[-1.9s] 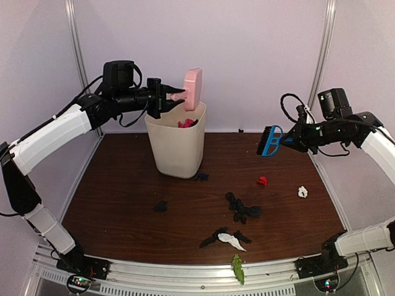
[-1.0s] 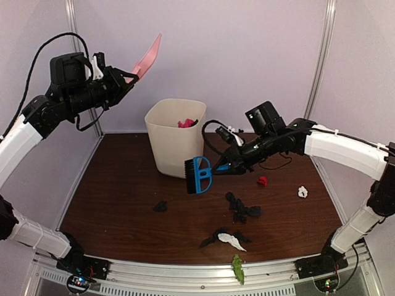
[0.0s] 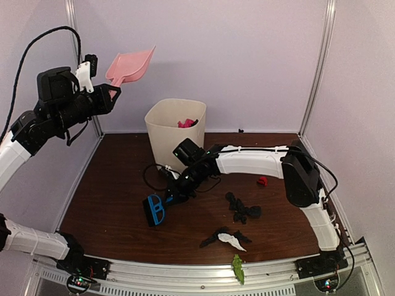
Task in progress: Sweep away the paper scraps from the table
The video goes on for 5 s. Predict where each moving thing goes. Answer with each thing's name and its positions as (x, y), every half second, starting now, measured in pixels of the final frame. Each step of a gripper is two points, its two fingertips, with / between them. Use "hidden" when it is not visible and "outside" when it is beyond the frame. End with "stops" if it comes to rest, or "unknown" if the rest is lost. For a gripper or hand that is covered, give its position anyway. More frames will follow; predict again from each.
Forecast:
pink dustpan: (130, 68) (138, 75) (153, 91) (179, 123) (195, 149) (196, 158) (191, 163) (190, 166) stops
blue hand brush: (156, 210) (180, 207) (208, 198) (223, 194) (235, 223) (240, 225) (237, 202) (239, 207) (240, 240) (238, 249) (232, 227)
large twisted black paper scrap: (243, 208) (243, 208) (243, 208) (243, 208) (243, 208) (244, 207) (247, 204) (248, 200) stops
long black paper scrap: (213, 237) (213, 237) (213, 237) (213, 237) (213, 237) (213, 232) (213, 218) (214, 216) (214, 216) (214, 216) (213, 213)
short black paper scrap: (242, 237) (242, 237) (242, 237) (242, 237) (242, 237) hidden hidden hidden (235, 200) (235, 200) hidden
long white paper scrap: (231, 241) (231, 241) (231, 241) (231, 241) (230, 241) (228, 234) (225, 209) (225, 199) stops
green paper scrap: (238, 269) (238, 269) (238, 269) (238, 269) (238, 269) (238, 269) (238, 269) (238, 269) (237, 269) (234, 267) (226, 245)
robot's left gripper: (113, 92)/(119, 90) (113, 98)/(119, 98) (123, 115)/(127, 118) (143, 146)/(145, 151) (156, 162)/(159, 168) (158, 167)/(161, 174) (155, 172)/(159, 178) (155, 176)/(158, 183) (159, 177)/(163, 183) stops
robot's right gripper: (164, 205)/(165, 206) (183, 207)/(184, 207) (218, 194)/(220, 194) (233, 186)/(234, 186) (247, 222)/(248, 221) (245, 220)/(246, 220) (241, 187)/(242, 187) (249, 200)/(250, 199) (250, 239)/(251, 238) (246, 244)/(247, 244) (240, 223)/(241, 222)

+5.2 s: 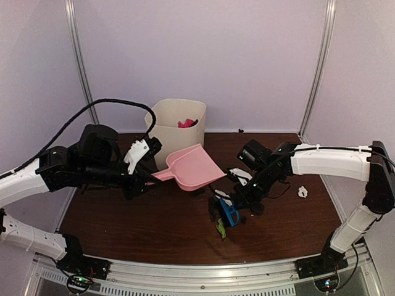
pink dustpan: (191, 168) (185, 183) (179, 190) (175, 206) (180, 216) (191, 215) (198, 213) (203, 211) (203, 210) (203, 208) (202, 199)
blue hand brush: (230, 212) (231, 188) (252, 174) (263, 172) (265, 182) (260, 188) (247, 194) (233, 200) (228, 200) (226, 198) (227, 185)
large twisted black paper scrap: (248, 199) (248, 199) (248, 199) (248, 199) (248, 199) (248, 199) (240, 205) (231, 210) (224, 209) (221, 207) (220, 197)
long black paper scrap: (213, 209) (213, 209) (213, 209) (213, 209) (213, 209) (213, 209) (210, 210) (204, 213) (199, 212) (196, 208) (194, 200)
short black paper scrap: hidden hidden (235, 200) (235, 200) (235, 200) (235, 200) (229, 201) (221, 204) (216, 203) (213, 202) (211, 192)
long white paper scrap: (225, 199) (225, 199) (225, 199) (225, 199) (225, 199) (225, 199) (220, 199) (214, 199) (211, 198) (209, 197) (208, 185)
green paper scrap: (221, 228) (223, 216) (223, 216) (223, 216) (223, 216) (223, 216) (223, 216) (220, 216) (214, 215) (210, 215) (209, 205)
tiny black paper scrap: (243, 220) (243, 220) (243, 220) (243, 220) (243, 220) (243, 220) (241, 223) (237, 226) stops
robot's left gripper: (158, 178)/(161, 184) (152, 190)/(155, 196) (149, 194)/(152, 200) (145, 208)/(150, 213) (155, 216)/(159, 221) (168, 214)/(171, 220) (174, 214)/(177, 220) (178, 212)/(181, 218) (179, 214)/(182, 219) (179, 211)/(182, 217) (175, 203)/(178, 209)
robot's right gripper: (236, 208)/(237, 208) (239, 185)/(240, 185) (261, 170)/(262, 170) (273, 167)/(274, 167) (271, 180)/(272, 179) (264, 184)/(265, 184) (253, 187)/(255, 187) (239, 195)/(240, 195) (234, 198)/(235, 197) (232, 195)/(233, 195) (233, 182)/(234, 182)

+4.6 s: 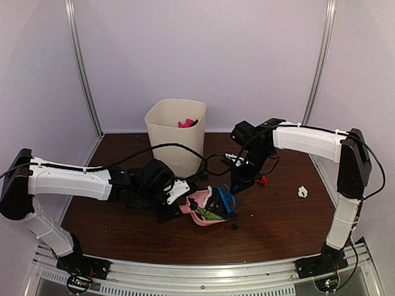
pink dustpan: (203, 208) (202, 196) (199, 185) (196, 180) (195, 176) (198, 161) (203, 142) (197, 122) (187, 111) (184, 112) (177, 115)
blue hand brush: (226, 198) (228, 181) (233, 165) (251, 161) (269, 161) (276, 167) (276, 168) (275, 168) (272, 168) stops
large twisted black paper scrap: (220, 207) (220, 194) (219, 182) (217, 176) (216, 172) (219, 155) (225, 134) (216, 111) (199, 98) (190, 118) (184, 125)
long black paper scrap: (195, 207) (193, 198) (190, 189) (187, 183) (184, 178) (186, 163) (191, 144) (184, 123) (172, 113) (172, 110) hidden
short black paper scrap: (212, 202) (211, 190) (209, 180) (208, 176) (206, 171) (209, 155) (214, 135) (205, 113) (189, 102) hidden hidden
long white paper scrap: (208, 197) (208, 182) (207, 170) (205, 165) (202, 160) (204, 144) (208, 126) (196, 108) (178, 103) hidden hidden
green paper scrap: (210, 215) (208, 203) (206, 193) (203, 187) (201, 182) (205, 166) (212, 145) (205, 121) (192, 105) (179, 107) hidden
robot's left gripper: (179, 210)/(182, 215) (175, 201)/(178, 207) (171, 193)/(175, 199) (167, 191)/(171, 197) (166, 185)/(170, 191) (166, 170)/(171, 175) (173, 154)/(178, 159) (175, 130)/(181, 132) (164, 124)/(171, 123) (167, 125)/(173, 121) (166, 125)/(171, 120)
robot's right gripper: (232, 194)/(233, 193) (234, 178)/(235, 178) (242, 162)/(243, 162) (267, 146)/(268, 146) (278, 161)/(279, 161) (284, 168)/(285, 169) (284, 167)/(286, 167) (282, 168)/(283, 168) (280, 168)/(281, 168) stops

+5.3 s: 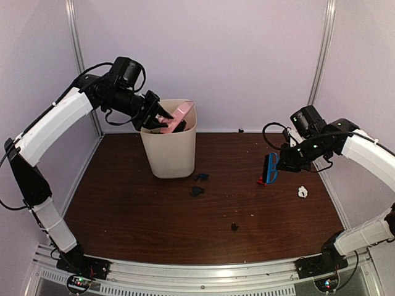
pink dustpan: (176, 117) (177, 115) (182, 111) (170, 100) (155, 88) (154, 97) (156, 99) (160, 94) (172, 97) (193, 111) (211, 148)
blue hand brush: (270, 168) (270, 168) (270, 167) (265, 164) (232, 155) (206, 165) (201, 181) (218, 200) (228, 192) (225, 181) (230, 184)
cream waste bin: (169, 139) (165, 144) stops
small black paper scrap: (197, 191) (197, 191) (197, 191) (197, 191) (197, 191) (197, 191) hidden hidden hidden (239, 216) (239, 216)
dark blue paper scrap: (201, 177) (201, 177) (201, 177) (201, 177) (201, 177) (201, 177) (202, 177) (217, 189) (231, 195) (238, 197) (238, 197)
large twisted black paper scrap: (180, 127) (162, 131) (164, 132) (165, 133) (165, 133) (165, 133) (165, 133) (165, 133) (165, 133) (165, 133) hidden
robot's left gripper: (168, 126)/(172, 119) (171, 122)/(174, 114) (173, 113)/(175, 105) (159, 101)/(160, 92) (140, 97)/(143, 90) (136, 116)/(143, 113) (135, 120)/(141, 119) (135, 115)/(142, 116) (140, 116)/(146, 117) (158, 129)/(164, 134) (178, 168)/(183, 175)
robot's right gripper: (277, 167)/(279, 168) (277, 167)/(279, 167) (277, 166)/(278, 167) (274, 165)/(275, 165) (239, 152)/(240, 153) (213, 162)/(214, 163) (206, 180)/(207, 180) (225, 198)/(226, 198) (249, 197)/(250, 197) (233, 177)/(235, 178) (231, 181)/(232, 181)

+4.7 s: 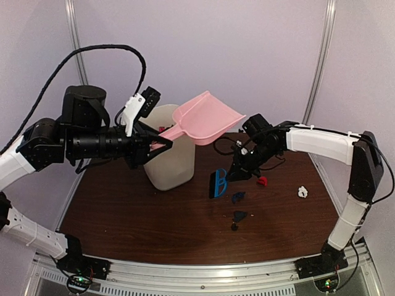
pink dustpan: (204, 120) (214, 162) (203, 185) (194, 196) (189, 201) (188, 201) (188, 201) (188, 201) (188, 201) (187, 202) (186, 206)
blue hand brush: (219, 183) (236, 185) (271, 153) (270, 161) (259, 175) (243, 191) (245, 192) (289, 174) (307, 181) (288, 192) (256, 204)
dark blue paper scrap: (238, 197) (238, 197) (238, 197) (238, 197) (234, 199) (228, 202) (225, 205) stops
red paper scrap: (262, 181) (262, 181) (262, 181) (262, 181) (254, 188) (240, 201) (237, 210) stops
crumpled white paper ball: (302, 192) (302, 192) (302, 192) (302, 192) (302, 192) (302, 192) (302, 192) (302, 192) (302, 192) (283, 194) (250, 211)
robot's left gripper: (166, 139)/(171, 144) (178, 174)/(183, 181) (170, 193)/(174, 200) (161, 206)/(166, 212) (158, 207)/(163, 213) (158, 207)/(162, 213) (158, 207)/(163, 213) (159, 207)/(163, 214) (158, 207)/(163, 213) (157, 207)/(161, 214) (156, 211)/(160, 218)
robot's right gripper: (227, 179)/(228, 180) (243, 177)/(244, 178) (277, 152)/(279, 152) (279, 159)/(281, 158) (255, 175)/(256, 174) (246, 192)/(247, 191) (252, 190)/(253, 189) (295, 161)/(296, 161) (307, 175)/(308, 174) (286, 189)/(287, 188) (258, 203)/(259, 203)

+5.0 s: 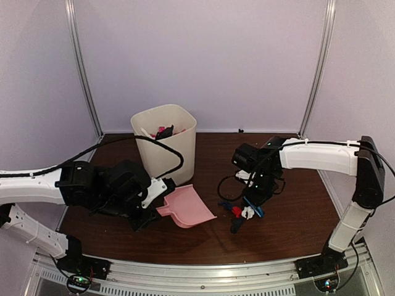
pink dustpan: (186, 207) (186, 207) (186, 207) (184, 209) (183, 210) (185, 219) (188, 239) (197, 243) (204, 240) (207, 238) (210, 236)
blue hand brush: (254, 205) (240, 193) (221, 172) (215, 180) (224, 201) (235, 205) (254, 181) (257, 190) (244, 210) (236, 222) (230, 228)
small black paper scrap: (238, 223) (231, 231) (230, 232) (230, 232) (230, 232) (230, 232) (230, 232) (230, 232) (229, 233) (222, 239) (216, 243)
dark blue paper scrap: (225, 205) (225, 205) (225, 205) (225, 205) hidden (239, 212) (239, 212) (239, 212) (238, 214) (230, 226) (223, 230)
red paper scrap: (236, 211) (230, 215) (229, 216) (229, 216) (229, 216) (233, 220) (232, 219) (232, 219) (231, 220) (223, 231) (214, 233)
crumpled white paper ball: (248, 213) (240, 220) (239, 221) (239, 221) (239, 221) (243, 222) (243, 222) (243, 222) (243, 224) (236, 235) (229, 240)
tiny black paper scrap: (234, 230) (224, 243) (223, 245) (223, 245) (223, 245) (223, 245) (223, 245) (223, 245) (225, 243) (225, 246) (222, 246)
robot's left gripper: (156, 212)/(160, 218) (155, 213)/(160, 219) (155, 212)/(160, 219) (154, 214)/(158, 220) (153, 215)/(158, 221) (156, 222)/(159, 228) (161, 236)/(163, 244) (170, 241)/(173, 248) (177, 241)/(180, 247) (179, 240)/(183, 247) (182, 240)/(185, 247)
robot's right gripper: (255, 204)/(256, 204) (245, 193)/(246, 192) (227, 168)/(229, 168) (221, 179)/(222, 180) (231, 197)/(232, 198) (241, 198)/(243, 199) (261, 180)/(262, 180) (260, 191)/(261, 190) (246, 210)/(247, 209) (241, 220)/(242, 219) (235, 224)/(236, 223)

